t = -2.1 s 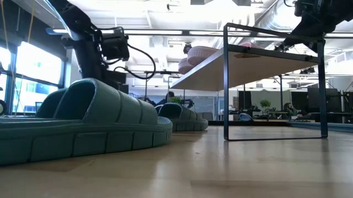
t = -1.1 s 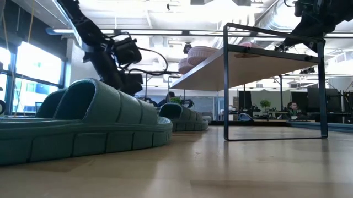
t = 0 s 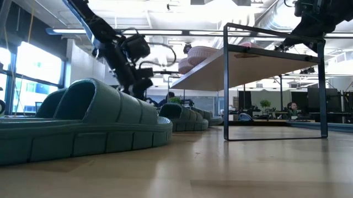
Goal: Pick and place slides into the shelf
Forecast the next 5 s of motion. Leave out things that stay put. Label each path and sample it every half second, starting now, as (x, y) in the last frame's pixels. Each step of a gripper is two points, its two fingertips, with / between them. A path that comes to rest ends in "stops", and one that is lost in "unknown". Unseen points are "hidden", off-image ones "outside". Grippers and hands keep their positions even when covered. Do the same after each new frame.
green slide sandal: (65, 118) (65, 118) (65, 118) (65, 118) (64, 119) (73, 119) (83, 118) (68, 118) (44, 119) stops
green slide sandal: (161, 119) (161, 119) (161, 119) (161, 119) (161, 119) (167, 119) (175, 119) stops
robot's left gripper: (146, 110)/(146, 110) (159, 58)/(159, 58) (161, 69)/(160, 71) (149, 82)/(141, 87) (132, 111)/(130, 112) (141, 122)/(141, 122) (144, 122)/(144, 122) (127, 126)/(127, 126) (101, 111)/(101, 111) (112, 97)/(112, 97) (120, 114)/(120, 114)
robot's right gripper: (283, 46)/(283, 46) (283, 46)/(283, 46) (283, 46)/(283, 46) (283, 48)/(283, 48) (285, 49)/(285, 49) (285, 50)/(285, 50) (286, 50)/(286, 50) (286, 51)/(286, 51) (286, 51)/(286, 51) (286, 50)/(286, 50) (288, 53)/(288, 53)

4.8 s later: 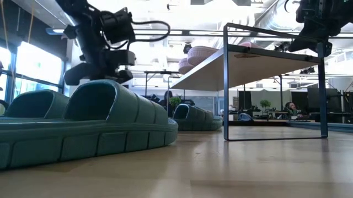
green slide sandal: (176, 119) (178, 119) (184, 119) (188, 119) (190, 119) (190, 119) (193, 119) (199, 119) (202, 119) stops
robot's left gripper: (118, 110)/(118, 110) (133, 118)/(133, 118) (147, 117)/(147, 117) (159, 115)/(159, 115) (142, 112)/(142, 112) (145, 119)/(145, 119) (150, 122)/(150, 122) (157, 123)/(157, 123) (158, 122)/(158, 122) (151, 99)/(151, 99) (140, 17)/(140, 17)

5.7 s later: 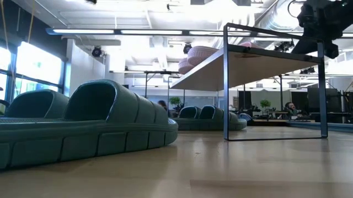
green slide sandal: (84, 128) (84, 128) (84, 128) (84, 128) (90, 127) (105, 123) (125, 115) (154, 110) (177, 113) (186, 120) (188, 120)
robot's left gripper: (95, 4)/(95, 4) (61, 35)/(59, 35) (55, 62)/(28, 63) (104, 52)/(75, 59) (121, 85)/(98, 97) (125, 89)/(124, 90) (151, 78)/(151, 78) (178, 79)/(178, 79) (193, 75)/(193, 75) (202, 90)/(202, 90) (205, 87)/(200, 92)

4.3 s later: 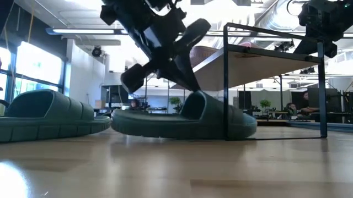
green slide sandal: (185, 119) (187, 120) (188, 121) (190, 122) (191, 122) (191, 122) (197, 122) (208, 122) (220, 122) (226, 122) (232, 121)
robot's left gripper: (197, 91)/(197, 91) (203, 89)/(201, 90) (196, 81)/(187, 89) (140, 65)/(134, 67) (110, 81)/(110, 81) (102, 115)/(102, 115) (130, 123)/(130, 123) (149, 131)/(149, 131) (165, 133)/(165, 133) (168, 130)/(168, 130) (172, 127)/(172, 127)
robot's right gripper: (292, 59)/(292, 59) (292, 59)/(292, 59) (292, 59)/(292, 59) (292, 60)/(292, 60) (294, 61)/(294, 61) (294, 61)/(294, 61) (294, 60)/(294, 60) (294, 60)/(294, 60) (298, 61)/(298, 61) (311, 95)/(311, 96) (302, 99)/(302, 99)

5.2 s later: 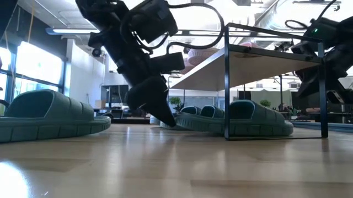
green slide sandal: (235, 120) (238, 121) (242, 121) (245, 122) (247, 121) (250, 121) (252, 121) stops
robot's left gripper: (174, 126)/(174, 126) (185, 118)/(185, 118) (186, 125)/(186, 125) (188, 128)/(188, 128) (188, 128)/(188, 128) (191, 127)/(191, 127) (194, 125)/(194, 125) (194, 125)/(194, 125) (192, 120)/(192, 120) (169, 91)/(169, 91) (110, 36)/(110, 36)
robot's right gripper: (298, 97)/(298, 97) (296, 103)/(296, 103) (291, 111)/(291, 111) (286, 122)/(286, 122) (279, 122)/(279, 122) (288, 127)/(288, 127) (294, 128)/(294, 128) (297, 131)/(297, 131) (291, 126)/(291, 126) (292, 115)/(292, 115) (289, 100)/(289, 100)

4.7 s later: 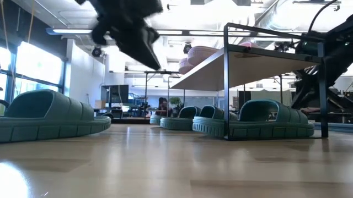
green slide sandal: (44, 119) (44, 119) (44, 119) (45, 119) (49, 119) (52, 97) (62, 35) hidden hidden hidden (138, 109)
robot's left gripper: (160, 72)/(160, 72) (78, 35)/(78, 35) (32, 52)/(29, 52) (51, 71)/(16, 75) (63, 100)/(44, 107) (75, 91)/(74, 92) (93, 14)/(93, 14) outside outside (129, 66)/(129, 66) (147, 87)/(147, 87)
robot's right gripper: (291, 109)/(291, 109) (287, 96)/(287, 96) stops

